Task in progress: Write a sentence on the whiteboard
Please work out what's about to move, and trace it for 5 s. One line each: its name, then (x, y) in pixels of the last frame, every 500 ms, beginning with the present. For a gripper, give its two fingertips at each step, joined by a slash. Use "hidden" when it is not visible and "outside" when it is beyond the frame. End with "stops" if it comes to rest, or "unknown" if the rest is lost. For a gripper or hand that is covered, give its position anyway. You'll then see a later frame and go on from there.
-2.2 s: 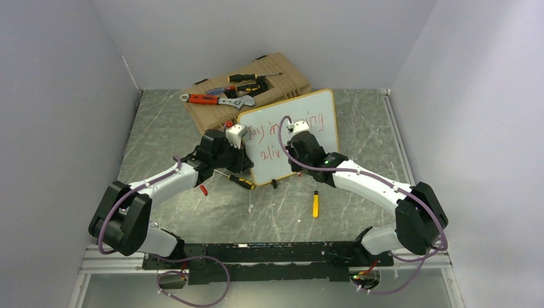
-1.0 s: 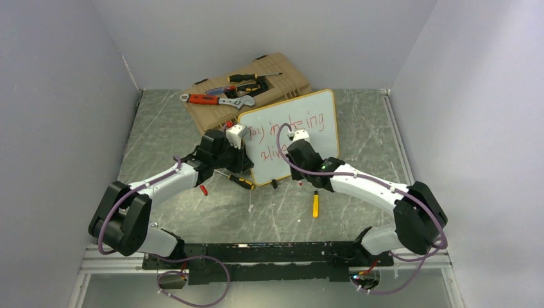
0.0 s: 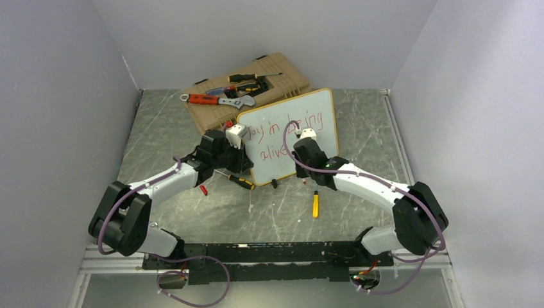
white marker with red end: (298, 168) (306, 158) (306, 156) (303, 159) (299, 161) (298, 162) (297, 163) (280, 166) (262, 169) (251, 171) (253, 170)
red marker cap: (204, 190) (204, 190) (204, 190) (204, 190) (204, 190) (204, 189) (203, 189) (201, 167) (218, 154) (232, 145) (235, 148)
robot's left gripper: (251, 164)/(253, 164) (244, 164)/(252, 167) (218, 174)/(231, 173) (194, 194)/(200, 190) (199, 188)/(203, 185) (200, 188)/(204, 185) (201, 187)/(202, 186) (198, 167)/(199, 165) (221, 143)/(222, 142) (230, 142)/(231, 141) (232, 144)/(233, 143)
robot's right gripper: (299, 167)/(300, 167) (305, 157)/(307, 157) (305, 153)/(307, 153) (300, 158)/(302, 158) (297, 161)/(298, 161) (294, 162)/(296, 161) (294, 162)/(295, 162) (279, 166)/(281, 166) (248, 173)/(249, 172) stops

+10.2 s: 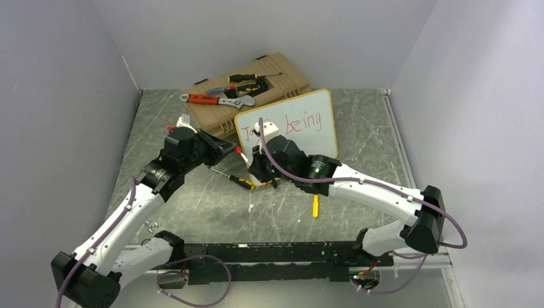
white marker with red end: (252, 168) (253, 166) (254, 162) (253, 158) (252, 154) (254, 143) (260, 132) (261, 135) (259, 139) stops
red marker cap: (238, 150) (240, 149) (242, 146) (242, 142) (243, 138) (244, 125) (252, 115) (252, 116) (249, 120) stops
robot's left gripper: (234, 146)/(235, 145) (235, 144)/(236, 143) (235, 143)/(236, 142) (239, 139)/(240, 137) (240, 134)/(241, 133) (243, 127)/(245, 126) (244, 128)/(254, 123) (243, 111)/(250, 107) (247, 111)/(250, 109) (249, 115)/(250, 115) (252, 117)/(252, 117)
robot's right gripper: (251, 168)/(252, 168) (252, 166)/(253, 165) (249, 164)/(251, 163) (249, 157)/(250, 156) (248, 151)/(250, 150) (251, 144)/(252, 143) (255, 131)/(256, 131) (257, 132)/(258, 131) (252, 138)/(253, 137) stops

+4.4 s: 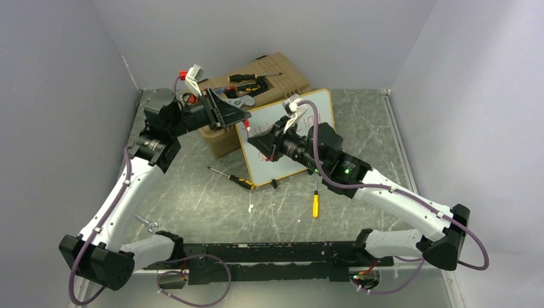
white marker with red end: (258, 141) (258, 141) (260, 141) (260, 143) (259, 145) (261, 146) (264, 150) (275, 133) (285, 139) (293, 181) (297, 201)
red marker cap: (246, 123) (248, 124) (250, 124) (250, 125) (248, 127) (251, 128) (255, 131) (269, 112) (280, 118) (286, 167) (290, 188)
robot's left gripper: (249, 115)/(250, 114) (251, 117)/(252, 117) (255, 117)/(255, 117) (254, 118)/(254, 118) (253, 120)/(253, 120) (255, 121)/(256, 121) (260, 126)/(261, 126) (263, 119)/(264, 119) (253, 133)/(269, 135) (203, 152)/(226, 145) (194, 170)/(216, 161)
robot's right gripper: (250, 137)/(251, 136) (252, 137)/(253, 137) (254, 137)/(255, 137) (254, 137)/(255, 136) (253, 138)/(254, 138) (254, 139)/(255, 139) (257, 143)/(258, 142) (259, 138)/(260, 137) (281, 129)/(282, 129) (293, 189)/(294, 189) (293, 197)/(299, 196)

